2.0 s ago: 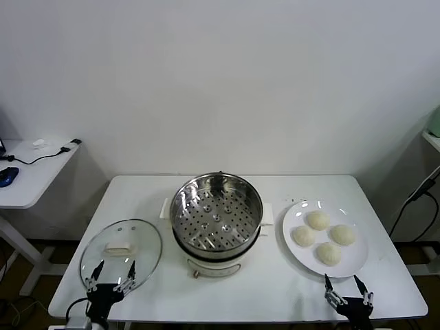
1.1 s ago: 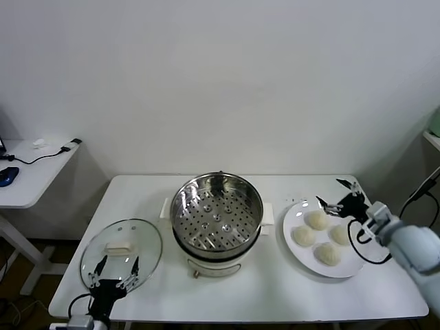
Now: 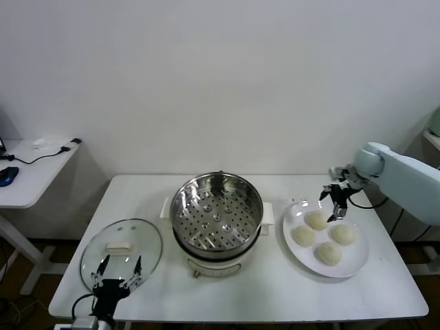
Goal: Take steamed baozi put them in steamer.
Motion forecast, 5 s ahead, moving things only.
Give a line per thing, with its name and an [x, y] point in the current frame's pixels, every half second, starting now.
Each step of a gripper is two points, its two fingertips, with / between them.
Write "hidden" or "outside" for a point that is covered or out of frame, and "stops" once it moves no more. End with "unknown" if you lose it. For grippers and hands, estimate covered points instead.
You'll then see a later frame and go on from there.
white baozi: [318, 220] [318, 220] [318, 219] [302, 207] [262, 180] [236, 179] [218, 196] stops
robot's left gripper: [108, 256]/[139, 257] [112, 255]/[143, 256] [113, 255]/[143, 256] [113, 253]/[143, 254] [117, 249]/[147, 251] [116, 250]/[146, 251] [113, 252]/[143, 253] stops
robot's right gripper: [324, 202]/[330, 223] [320, 207]/[325, 227] [319, 209]/[322, 227] [316, 195]/[320, 212] [251, 157]/[265, 174] [211, 186]/[232, 194] [210, 191]/[230, 196] [207, 192]/[231, 198] [221, 168]/[244, 183] [295, 180]/[308, 203] [314, 213]/[321, 238]

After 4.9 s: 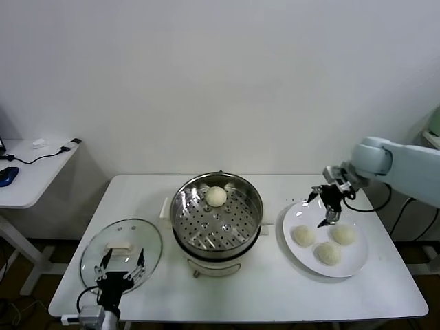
white baozi: [304, 236] [304, 236] [304, 236] [303, 231] [301, 209] [273, 188] [218, 187] [195, 210] [196, 214] stops
robot's left gripper: [110, 250]/[141, 250] [110, 253]/[141, 253] [112, 255]/[142, 254] [112, 254]/[142, 253] [114, 253]/[145, 252] [120, 248]/[150, 249] [119, 248]/[149, 249] [118, 250]/[148, 250] [118, 250]/[148, 250] [116, 249]/[146, 249] [115, 247]/[145, 247]
robot's right gripper: [313, 209]/[321, 233] [315, 224]/[318, 248] [306, 223]/[309, 246] [306, 225]/[309, 245] [309, 208]/[311, 225] [264, 166]/[265, 185] [210, 183]/[211, 203] [198, 203]/[199, 223] [199, 204]/[200, 224] [202, 185]/[205, 210] [276, 178]/[283, 203]

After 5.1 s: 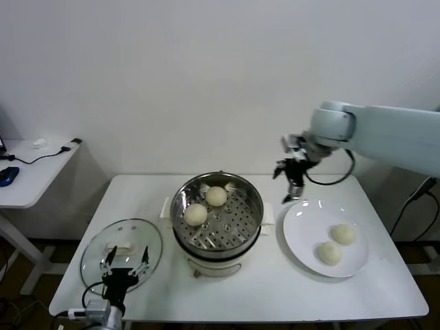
white baozi: [329, 254] [329, 254] [329, 254] [329, 254] [331, 251] [323, 212] [291, 213] [254, 226] [217, 239] stops
robot's right gripper: [292, 186]/[300, 211] [330, 226]/[338, 252] [337, 240]/[343, 265] [331, 241]/[336, 265] [333, 242]/[338, 262] [319, 198]/[327, 216] [241, 178]/[259, 193] [211, 220]/[233, 226] [207, 236]/[229, 240] [201, 234]/[230, 239] [229, 176]/[256, 189]

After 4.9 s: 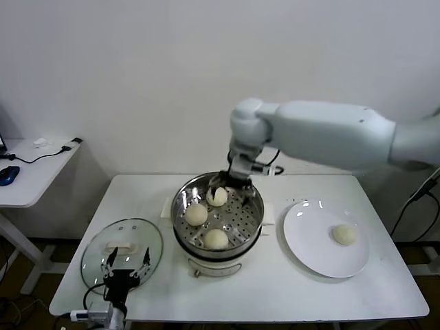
white baozi: [343, 234] [343, 234] [343, 234] [343, 234] [343, 234] [341, 227] [324, 204] [271, 188] [243, 203] [240, 213] [239, 216]
robot's right gripper: [218, 191]/[246, 201] [302, 165]/[321, 187] [351, 208]/[362, 232] [354, 220]/[360, 244] [347, 221]/[352, 244] [344, 222]/[348, 240] [329, 195]/[333, 213] [265, 171]/[270, 192] [244, 194]/[247, 215] [244, 206]/[247, 226] [240, 195]/[244, 221]

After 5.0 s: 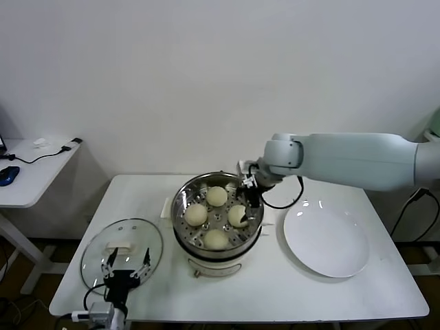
glass lid with white handle: [122, 257] [122, 257] [122, 257] [122, 257] [122, 257] [122, 257] [122, 257] [122, 257] [122, 257] [113, 250] [97, 222]
robot's left gripper: [116, 249]/[146, 249] [111, 246]/[141, 245] [100, 239]/[131, 237] [86, 235]/[119, 234] [77, 236]/[107, 242] [94, 247]/[110, 258] [106, 241]/[116, 254] [109, 234]/[116, 247] [110, 238]/[112, 244] [106, 236]/[107, 237] [79, 208]/[80, 209]
robot's right gripper: [240, 195]/[244, 221] [233, 144]/[227, 168] [293, 118]/[273, 133] [345, 159]/[320, 164] [352, 223]/[325, 223] [352, 243]/[324, 241] [353, 252]/[325, 250] [351, 257]/[324, 254] [348, 259]/[320, 257] stops

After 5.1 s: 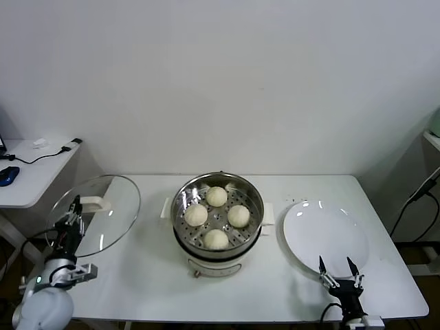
glass lid with white handle: [93, 216] [131, 202] [169, 204] [202, 206] [221, 211] [219, 211] stops
robot's left gripper: [77, 200]/[79, 201] [109, 180]/[111, 182] [151, 181]/[152, 182] [187, 183]/[188, 184] [209, 186]/[210, 187] [208, 188]/[209, 190] [206, 189]/[206, 190] [208, 192]/[208, 194] [210, 193]/[212, 206] [197, 186]/[209, 206] [136, 180]/[168, 191]
robot's right gripper: [348, 258]/[320, 256] [342, 254]/[314, 254] [340, 255]/[312, 256] [345, 258]/[316, 258] [349, 260]/[320, 260] [349, 262]/[321, 261] [348, 263]/[319, 262] [345, 263]/[317, 262] [344, 262]/[315, 262] [340, 261]/[312, 261] [341, 255]/[312, 255]

